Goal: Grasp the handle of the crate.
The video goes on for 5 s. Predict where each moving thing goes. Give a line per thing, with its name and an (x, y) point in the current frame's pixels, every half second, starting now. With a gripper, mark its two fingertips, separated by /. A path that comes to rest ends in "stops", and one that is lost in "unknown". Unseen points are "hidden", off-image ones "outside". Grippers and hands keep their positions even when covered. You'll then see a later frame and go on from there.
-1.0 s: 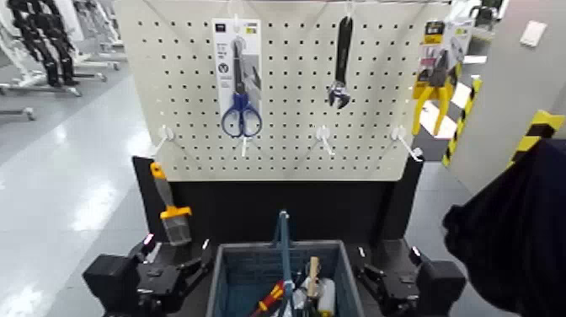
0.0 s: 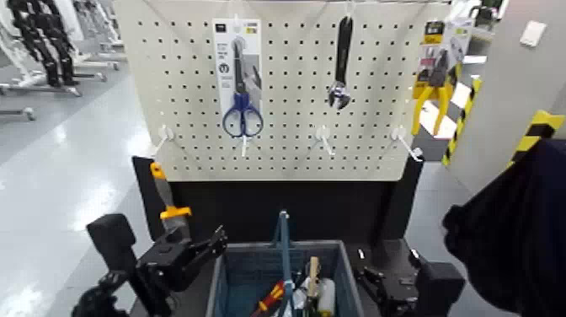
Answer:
blue-gray tool crate with handle: (285, 281) (285, 281) (285, 281) (285, 281) (285, 281) (285, 279) (286, 269) (290, 270) (288, 277) (292, 279) (296, 282)
left gripper: (177, 229)/(222, 229) (207, 230)/(237, 232) (236, 230)/(252, 234) (262, 230)/(266, 235) (274, 228)/(277, 234) (287, 230)/(290, 236) (291, 236)/(293, 240) (297, 236)/(299, 241) (300, 244)/(302, 249) (305, 247)/(307, 251) (310, 249)/(313, 254)

